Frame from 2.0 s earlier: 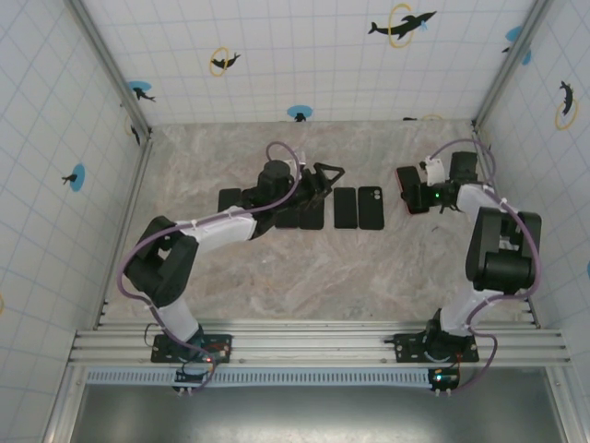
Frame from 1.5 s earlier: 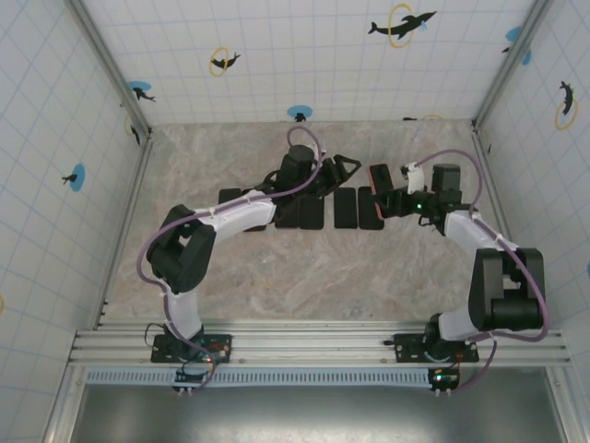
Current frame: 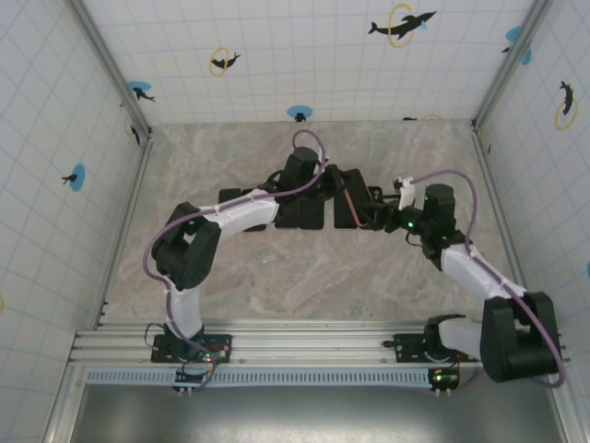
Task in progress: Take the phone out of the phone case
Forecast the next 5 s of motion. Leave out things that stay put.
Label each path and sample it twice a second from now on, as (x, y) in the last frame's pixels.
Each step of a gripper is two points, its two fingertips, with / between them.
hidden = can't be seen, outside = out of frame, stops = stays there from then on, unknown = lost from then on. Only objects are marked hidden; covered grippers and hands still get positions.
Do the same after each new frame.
black phone: (357, 197) (359, 176) (358, 171) (359, 168) (359, 167) (359, 168) (357, 173) (337, 180) (326, 188) (319, 196) (314, 201)
pink phone case: (356, 197) (359, 177) (358, 172) (359, 169) (359, 168) (359, 169) (357, 173) (337, 180) (326, 188) (319, 196) (314, 201)
robot's left gripper: (352, 180)/(354, 179) (348, 161)/(349, 159) (346, 156)/(347, 154) (346, 154)/(347, 152) (347, 152)/(347, 150) (345, 156)/(346, 154) (346, 160)/(347, 158) (327, 160)/(328, 160) (319, 178)/(319, 179) (314, 184)/(315, 186) (314, 184)/(314, 186)
robot's right gripper: (358, 206)/(376, 199) (360, 214)/(369, 211) (366, 202)/(369, 202) (362, 197)/(363, 197) (362, 196)/(362, 196) (362, 201)/(363, 200) (371, 200)/(374, 200) (355, 215)/(362, 208) (334, 231)/(335, 222) (326, 236)/(326, 231) (325, 234)/(325, 229)

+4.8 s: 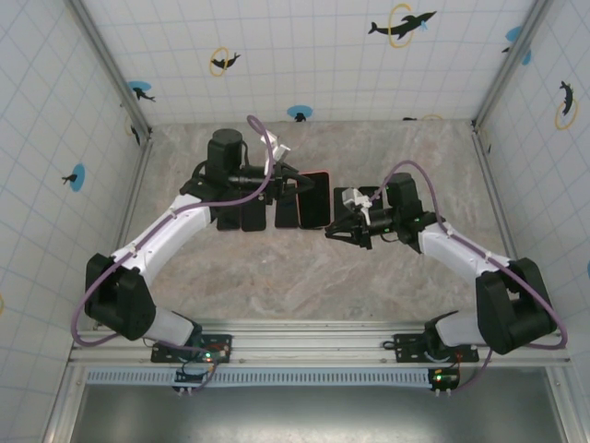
black phone: (314, 200) (314, 202) (313, 205) (313, 202) (313, 199) (313, 196) (315, 199) (317, 191) (319, 183) (325, 188) (329, 180)
pink phone case: (314, 200) (314, 202) (313, 205) (313, 202) (313, 199) (313, 196) (315, 199) (317, 191) (319, 183) (325, 188) (329, 180)
robot's left gripper: (314, 183)/(314, 185) (314, 186)/(314, 188) (313, 189)/(314, 191) (313, 188)/(313, 190) (313, 184)/(313, 187) (314, 180)/(314, 183) (315, 182)/(315, 184) (316, 173)/(316, 175) (316, 166)/(316, 168) (321, 166)/(321, 167) (321, 161)/(321, 161)
robot's right gripper: (325, 235)/(325, 230) (324, 232)/(323, 228) (322, 235)/(322, 232) (322, 232)/(323, 228) (324, 225)/(324, 222) (325, 221)/(326, 217) (327, 214)/(327, 211) (326, 219)/(328, 213) (330, 212)/(333, 203) (332, 204)/(335, 194) (336, 189)/(339, 181)

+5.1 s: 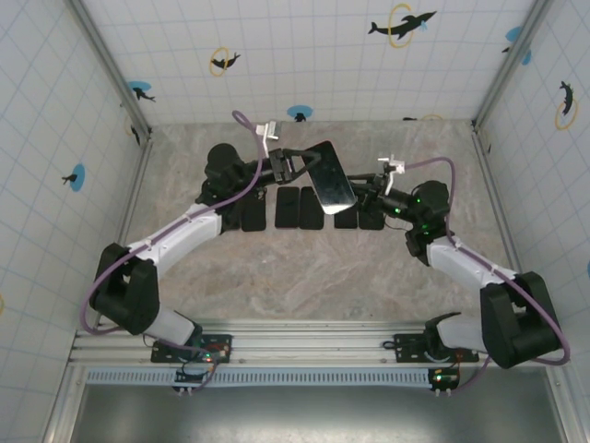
black phone: (329, 177) (328, 167) (329, 166) (330, 169) (338, 160) (340, 159) (341, 159) (341, 160) (340, 160) (344, 158) (350, 154)
pink phone case: (329, 177) (328, 169) (328, 169) (330, 171) (338, 162) stops
robot's left gripper: (321, 158)/(321, 158) (317, 149)/(316, 147) (315, 151)/(315, 149) (315, 157)/(315, 148) (313, 170)/(314, 156) (334, 187)/(335, 175) (343, 189)/(343, 179) (344, 190)/(344, 180) (339, 185)/(339, 176) (340, 176)/(340, 175) (342, 176)/(342, 174)
robot's right gripper: (336, 186)/(339, 179) (338, 179)/(338, 178) (337, 177)/(337, 177) (337, 180)/(337, 181) (346, 172)/(345, 172) stops

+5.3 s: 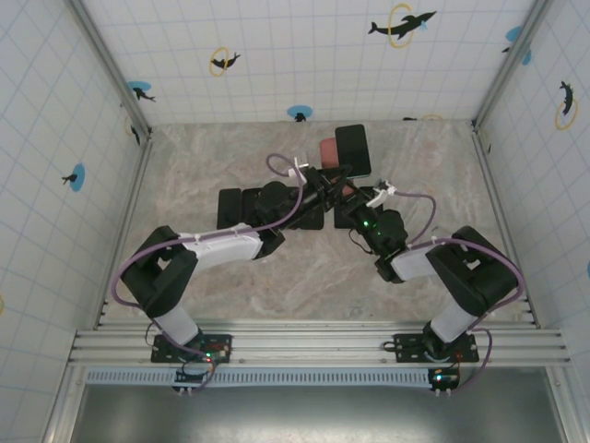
black phone: (353, 151) (368, 161) (382, 171) (396, 181) (400, 188) (403, 195) (407, 202) (405, 204) (404, 209) stops
pink phone case: (336, 166) (374, 171) (411, 175) (448, 180) (448, 182) (447, 185) (447, 187) (447, 189) (444, 191) stops
robot's left gripper: (351, 169)/(351, 168) (352, 169)/(352, 167) (367, 177)/(368, 176) (394, 196)/(395, 194) (405, 210)/(406, 208) (406, 211)/(407, 209) (406, 215)/(408, 213) (403, 220)/(406, 216) (400, 228)/(406, 222) (397, 227)/(405, 220) (395, 230)/(403, 222)
robot's right gripper: (340, 179)/(340, 179) (359, 175)/(360, 176) (420, 175)/(421, 176) (447, 189)/(448, 190) (447, 191)/(448, 192) (446, 193)/(447, 194) (446, 197)/(447, 198) stops

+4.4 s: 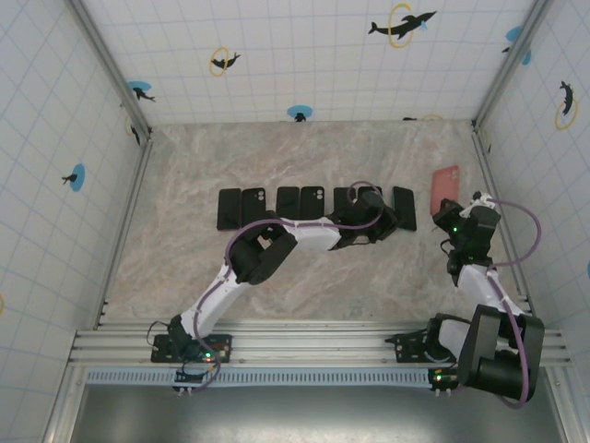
pink phone case: (444, 191) (443, 192) (439, 197) (434, 203) (431, 203) (430, 206) stops
robot's left gripper: (398, 228)/(405, 221) (394, 232)/(402, 224) (398, 215)/(406, 207) (373, 197)/(385, 185) (362, 197)/(375, 183) (361, 198)/(375, 183) (360, 200)/(373, 185) (352, 195)/(366, 181) (316, 183)/(340, 176) (255, 190)/(285, 194) (196, 228)/(227, 226)
robot's right gripper: (443, 200)/(445, 201) (444, 199)/(445, 200) (437, 207)/(438, 208) (435, 209)/(436, 210) (431, 208)/(432, 209) (432, 209)/(436, 213) (434, 213)/(441, 219) (435, 201)/(446, 206) (387, 189)/(411, 190) (368, 208)/(394, 200) (397, 230)/(429, 229)

